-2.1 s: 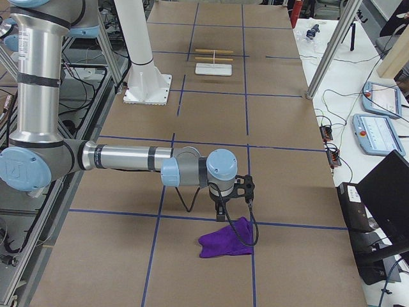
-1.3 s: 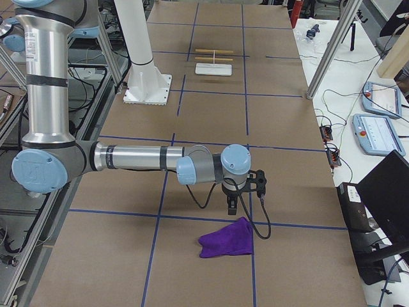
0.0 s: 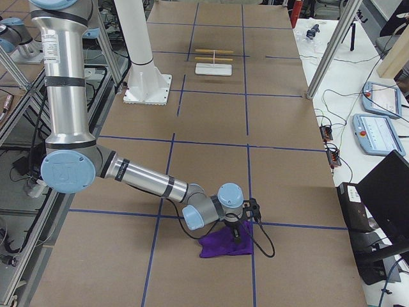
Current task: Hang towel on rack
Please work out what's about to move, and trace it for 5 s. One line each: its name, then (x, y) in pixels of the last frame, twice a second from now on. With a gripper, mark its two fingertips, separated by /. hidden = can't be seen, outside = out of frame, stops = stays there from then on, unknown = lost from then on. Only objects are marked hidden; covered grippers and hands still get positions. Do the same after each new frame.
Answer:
purple towel: (230, 241) (230, 241) (239, 226) (249, 209) (252, 172) (250, 124) (248, 82) (239, 67) (233, 58) (230, 55) (228, 52)
left gripper: (238, 243)/(237, 237) (238, 238)/(237, 236) (248, 225)/(247, 223) (259, 210)/(259, 208) (261, 172)/(260, 169) (257, 121)/(255, 119) (252, 75)/(250, 74) (242, 59)/(240, 58) (236, 49)/(233, 48) (233, 45)/(231, 45) (231, 42)/(228, 41)
right gripper: outside outside outside outside outside outside (252, 18)/(257, 18) (239, 31)/(246, 31) (232, 38)/(240, 38) (232, 36)/(239, 36) (232, 34)/(238, 34)

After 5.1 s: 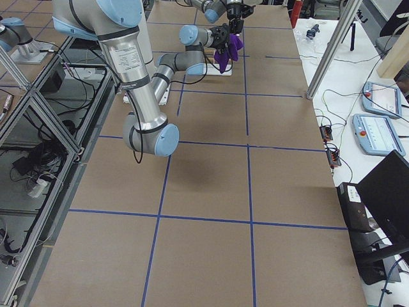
purple towel: (228, 51) (228, 53) (229, 56) (231, 57) (234, 53) (224, 53) (211, 54) (209, 52) (208, 50) (208, 53) (208, 56)
left gripper: (230, 41)/(228, 40) (224, 52)/(221, 51) (219, 63)/(214, 62) (217, 76)/(211, 75) (229, 98)/(224, 98) (238, 123)/(235, 122) (243, 145)/(241, 143) (243, 162)/(243, 159) (244, 178)/(244, 175) (242, 183)/(242, 180) (240, 188)/(240, 184)
right gripper: (232, 34)/(238, 34) (232, 35)/(237, 35) (232, 36)/(235, 36) (232, 36)/(235, 36) (234, 32)/(236, 31) (226, 31)/(228, 30) (216, 30)/(218, 29) (215, 25)/(217, 24) (214, 20)/(215, 20) (216, 25)/(217, 24) (218, 30)/(220, 29)

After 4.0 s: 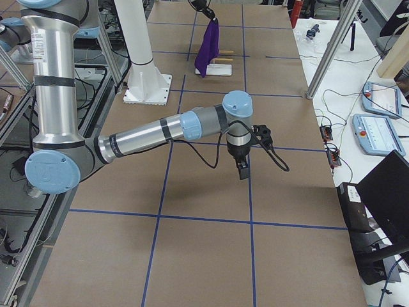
purple towel: (208, 50) (208, 53) (209, 56) (209, 59) stops
left gripper: (244, 179)/(244, 176) (242, 184)/(242, 180) (240, 188)/(240, 185) (238, 193)/(238, 189) (231, 204)/(231, 200) (225, 213)/(225, 208) (224, 213)/(224, 209) (223, 214)/(223, 209) stops
right gripper: (213, 20)/(215, 19) (216, 25)/(217, 24) (218, 31)/(220, 30) (220, 36)/(223, 35) (226, 27)/(228, 26) (230, 19)/(232, 19) outside outside outside outside outside

